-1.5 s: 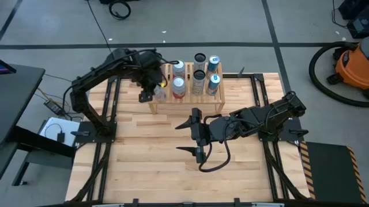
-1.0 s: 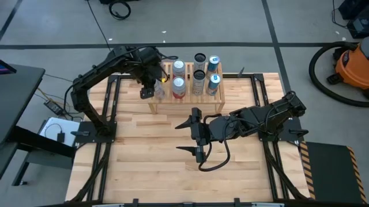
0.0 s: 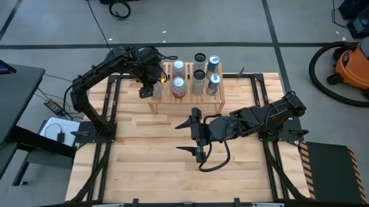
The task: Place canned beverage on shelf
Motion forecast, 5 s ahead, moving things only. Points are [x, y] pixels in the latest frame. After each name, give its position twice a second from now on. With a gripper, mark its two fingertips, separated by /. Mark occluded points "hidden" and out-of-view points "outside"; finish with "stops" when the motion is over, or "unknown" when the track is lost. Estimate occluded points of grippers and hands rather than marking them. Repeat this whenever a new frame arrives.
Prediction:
robot's left gripper: [151, 77]/[152, 89] [152, 70]/[154, 83] [144, 74]/[148, 88] [141, 83]/[143, 98] stops
robot's right gripper: [177, 147]/[176, 129] [176, 144]/[175, 126] [170, 123]/[171, 106] [163, 99]/[165, 83] [160, 85]/[161, 69] [154, 87]/[155, 72] [153, 87]/[153, 73] [151, 87]/[153, 73] [151, 86]/[153, 73] [151, 85]/[153, 75] [151, 83]/[155, 73]

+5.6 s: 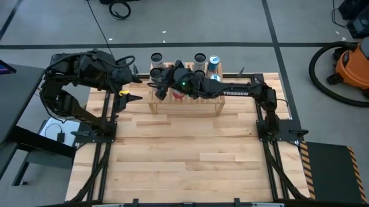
robot's left gripper: [142, 83]/[142, 98] [142, 83]/[142, 98] [142, 83]/[142, 98] [142, 83]/[142, 98] [142, 83]/[142, 98] [142, 83]/[142, 98] [106, 75]/[105, 91] [83, 79]/[82, 95] [115, 97]/[115, 111] [132, 107]/[131, 120] [143, 112]/[142, 125]
robot's right gripper: [153, 78]/[159, 69] [152, 81]/[158, 72] [152, 84]/[158, 74] [153, 82]/[159, 73] [153, 84]/[160, 73] [155, 77]/[164, 65] [187, 73]/[194, 60] [225, 79]/[229, 63] [231, 103]/[233, 88] [230, 123]/[228, 109] [228, 131]/[226, 117]

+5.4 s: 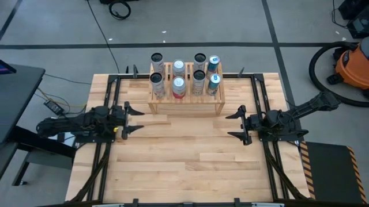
robot's right gripper: [227, 132]/[225, 118] [227, 132]/[225, 118] [227, 132]/[225, 118] [232, 128]/[230, 114] [239, 124]/[236, 109] [250, 117]/[246, 103] [242, 122]/[239, 108] [233, 131]/[231, 117] stops

